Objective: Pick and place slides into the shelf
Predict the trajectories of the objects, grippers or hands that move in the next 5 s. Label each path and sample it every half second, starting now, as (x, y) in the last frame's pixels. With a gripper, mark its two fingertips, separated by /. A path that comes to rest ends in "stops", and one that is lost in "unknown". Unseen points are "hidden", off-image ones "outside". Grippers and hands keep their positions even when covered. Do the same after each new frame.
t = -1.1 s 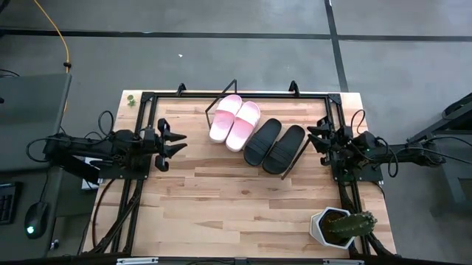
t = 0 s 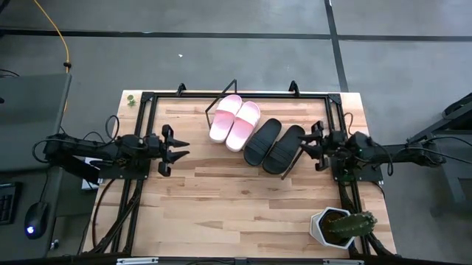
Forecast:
robot's right gripper: (298, 144)/(298, 137) (292, 148)/(292, 142) (292, 156)/(291, 149) (293, 159)/(291, 153) (293, 154)/(292, 148) stops

